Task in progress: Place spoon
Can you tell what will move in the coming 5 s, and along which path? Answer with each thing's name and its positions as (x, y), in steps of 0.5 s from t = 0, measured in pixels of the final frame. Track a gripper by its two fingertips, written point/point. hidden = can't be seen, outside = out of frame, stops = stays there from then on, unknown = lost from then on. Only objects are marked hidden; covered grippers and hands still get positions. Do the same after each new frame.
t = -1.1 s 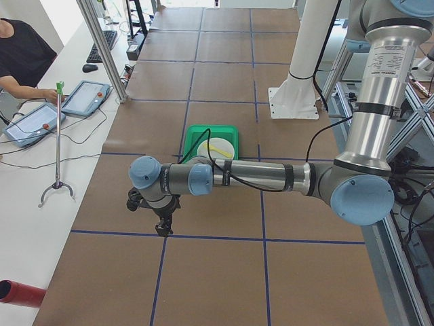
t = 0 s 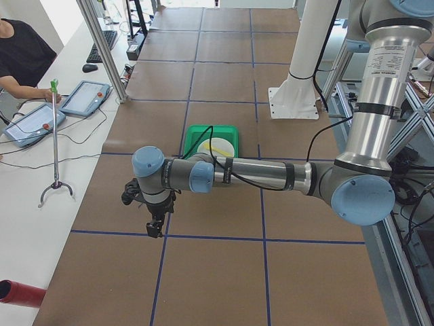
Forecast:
yellow spoon: (218, 150) (218, 150) (218, 150) (218, 150) (218, 150) (218, 150) (218, 151) (218, 151) (217, 147) (213, 133) (210, 133)
robot gripper: (153, 238)/(158, 236) (170, 207)/(175, 206) (187, 176)/(192, 176) (202, 150)/(206, 151) (203, 150)/(208, 152) (205, 151)/(209, 153) (208, 151)/(212, 153) (211, 151)/(215, 153) (212, 147)/(215, 149) (210, 133)/(212, 135) (208, 133)/(210, 135)

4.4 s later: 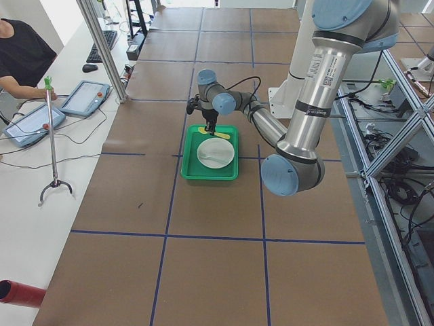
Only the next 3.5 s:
robot gripper: (210, 133)/(212, 134) (208, 133)/(210, 135) (206, 134)/(208, 136) (198, 132)/(200, 134) (188, 130)/(189, 132) (178, 128)/(179, 129) (172, 167)/(175, 168) (167, 206)/(172, 206)

